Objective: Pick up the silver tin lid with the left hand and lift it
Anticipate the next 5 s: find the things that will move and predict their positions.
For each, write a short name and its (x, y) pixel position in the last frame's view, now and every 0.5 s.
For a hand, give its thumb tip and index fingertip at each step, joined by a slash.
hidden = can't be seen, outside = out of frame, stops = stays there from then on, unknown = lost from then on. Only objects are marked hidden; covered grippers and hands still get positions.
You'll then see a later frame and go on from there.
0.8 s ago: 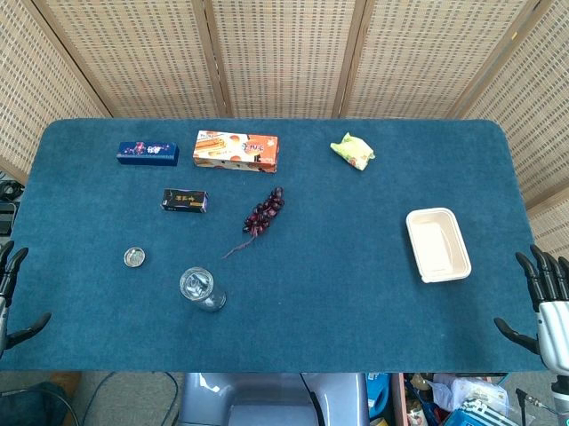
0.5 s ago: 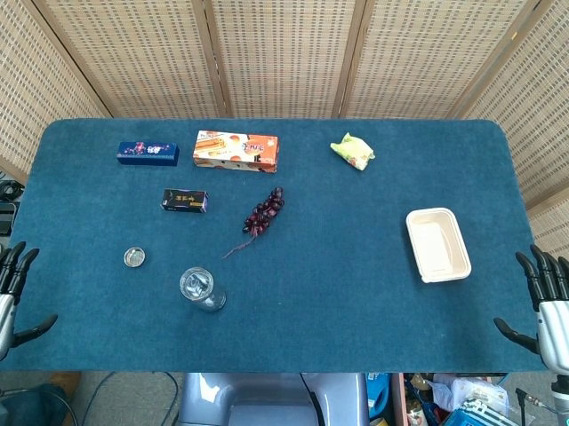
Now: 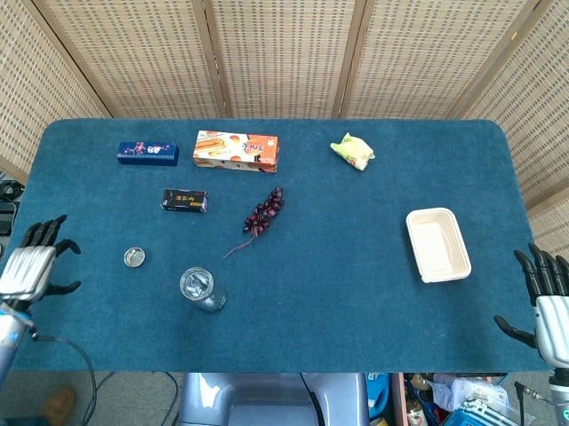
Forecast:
silver tin lid: (134, 257) (134, 257) (134, 257) (134, 257) (134, 256) (131, 250) (137, 244) (166, 258) (187, 276) (194, 282) (196, 283)
left robot hand: (80, 283)/(79, 252) (110, 256)/(112, 242) (122, 256)/(123, 247) (131, 256)/(132, 251) (134, 255)/(135, 251) (129, 249)/(130, 245) (134, 243)/(136, 239) (163, 257)/(166, 254) (184, 274)/(187, 271) (189, 280)/(198, 271) (190, 280)/(207, 263)

